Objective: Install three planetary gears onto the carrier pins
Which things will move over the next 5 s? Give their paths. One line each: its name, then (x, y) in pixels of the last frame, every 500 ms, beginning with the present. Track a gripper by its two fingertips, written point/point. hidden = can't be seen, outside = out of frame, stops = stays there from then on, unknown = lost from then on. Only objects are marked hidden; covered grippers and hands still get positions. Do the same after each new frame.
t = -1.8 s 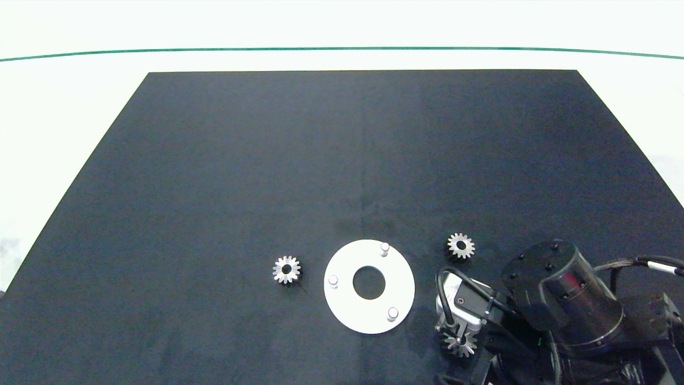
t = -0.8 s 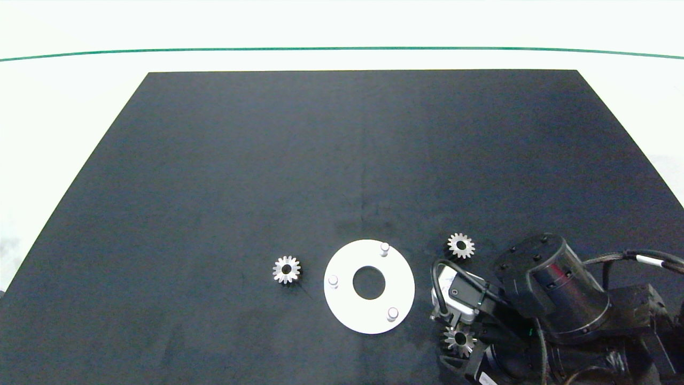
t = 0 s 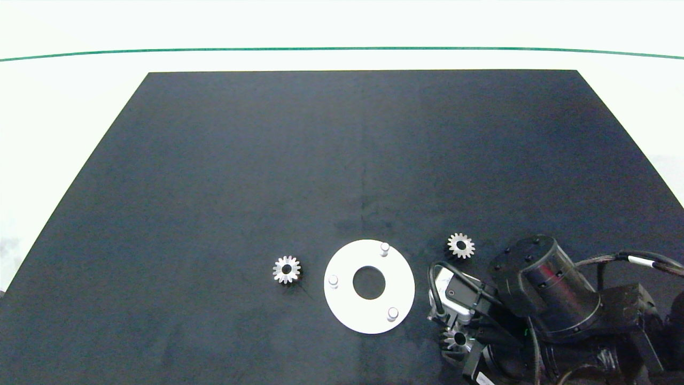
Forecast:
small silver gear: (458, 339) (460, 338) (457, 330) (453, 322) (447, 314) (423, 314) (403, 314) (398, 313) stops
robot's right gripper: (448, 344)/(457, 324) (452, 338)/(456, 328) (455, 334)/(457, 330) (463, 322)/(465, 318) (434, 314)/(436, 310) (410, 312)/(411, 308) (398, 313)/(399, 309) (392, 312)/(394, 308) (389, 311)/(391, 307) (374, 345)/(404, 278) (374, 346)/(404, 279)

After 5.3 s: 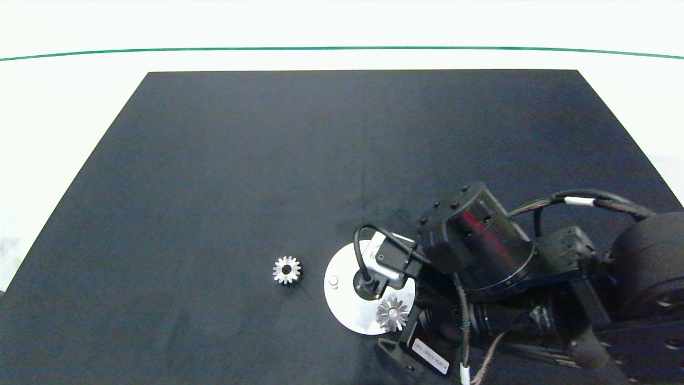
robot's right gripper: (385, 334)/(418, 266) (483, 282)/(523, 234) (468, 272)/(507, 232) (448, 273)/(486, 234) (441, 266)/(477, 230) (441, 261)/(471, 232) (441, 255)/(466, 232) (445, 253)/(464, 236) (449, 251)/(462, 239) (452, 248)/(459, 242) (454, 246)/(457, 244)

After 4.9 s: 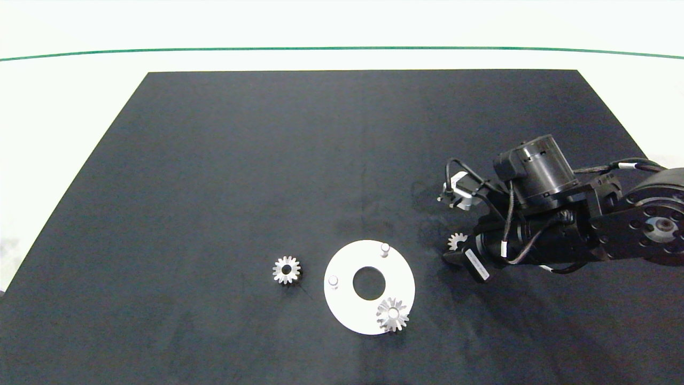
small silver gear: (460, 246) (460, 246) (447, 241) (434, 237) (421, 243) (403, 248) (394, 249) (389, 244) stops
robot's right gripper: (454, 247)/(457, 243) (455, 245)/(455, 245) (453, 236)/(453, 236) (430, 233)/(430, 233) (416, 243)/(416, 243) (399, 246)/(399, 246) (392, 247)/(392, 247) (385, 242)/(385, 242) stops

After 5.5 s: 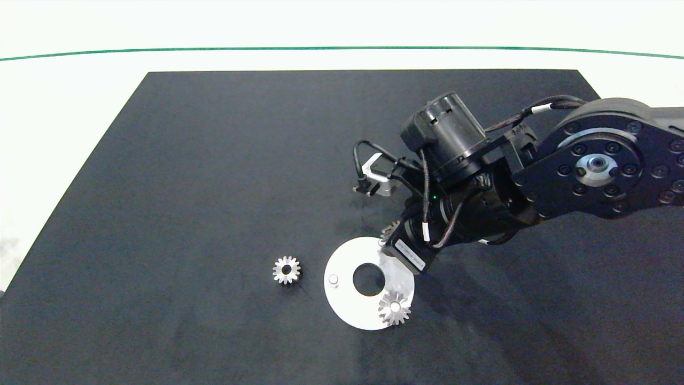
robot's right gripper: (392, 235)/(392, 235) (389, 235)/(389, 235) (386, 240)/(386, 240) (384, 236)/(384, 236) (384, 234)/(384, 234) (384, 241)/(384, 241) (380, 237)/(380, 237) (381, 240)/(381, 240) (380, 240)/(380, 240) (361, 264)/(393, 219) (362, 264)/(393, 219)

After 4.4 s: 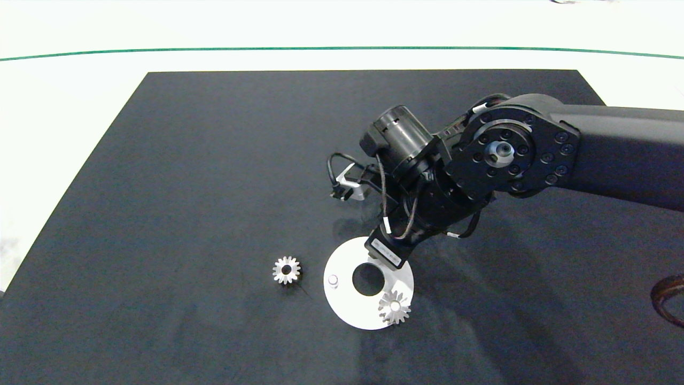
robot's left gripper: outside outside outside outside outside (40, 328)/(116, 376) (83, 296)/(148, 348) (130, 293)/(185, 347) (171, 274)/(220, 331) (232, 258)/(276, 314) (251, 258)/(292, 312)
robot's right gripper: (363, 261)/(392, 221) (362, 264)/(393, 219) (373, 254)/(407, 207) (491, 227)/(533, 167) outside outside outside outside outside outside outside

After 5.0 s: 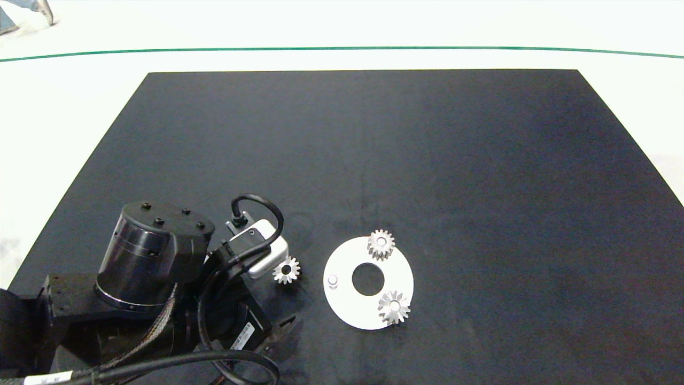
robot's left gripper: (251, 258)/(292, 312) (264, 253)/(305, 303) (275, 249)/(314, 297) (274, 252)/(307, 294) (276, 256)/(303, 290) (282, 259)/(303, 285) (286, 263)/(301, 282) (289, 267)/(298, 278) (292, 269)/(296, 274) (293, 272)/(293, 272) (285, 259)/(285, 259)

